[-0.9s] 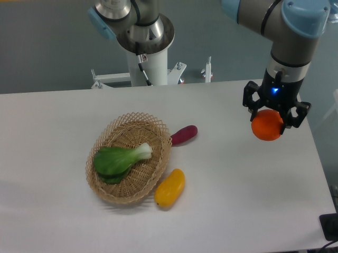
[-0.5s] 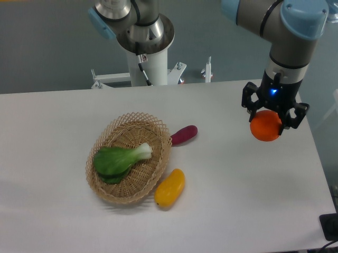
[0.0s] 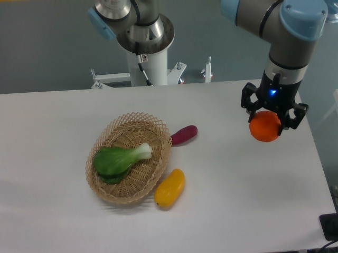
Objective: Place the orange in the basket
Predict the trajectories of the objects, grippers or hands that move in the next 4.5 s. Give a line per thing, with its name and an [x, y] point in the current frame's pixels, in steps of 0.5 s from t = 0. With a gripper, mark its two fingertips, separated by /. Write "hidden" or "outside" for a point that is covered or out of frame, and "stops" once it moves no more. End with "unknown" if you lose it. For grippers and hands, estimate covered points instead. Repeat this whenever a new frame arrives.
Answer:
orange: [265, 126] [243, 139] [198, 153] [153, 168] [117, 179] [115, 181] [122, 184] [132, 181] [136, 180] [136, 180]
gripper: [274, 131]/[256, 123] [254, 142]/[236, 136] [196, 163]/[178, 160] [142, 172]/[125, 167] [125, 181]/[110, 176] [123, 183]/[108, 177] [129, 186]/[103, 176] [131, 187]/[103, 176] [189, 176]/[157, 168] [239, 157]/[207, 144]

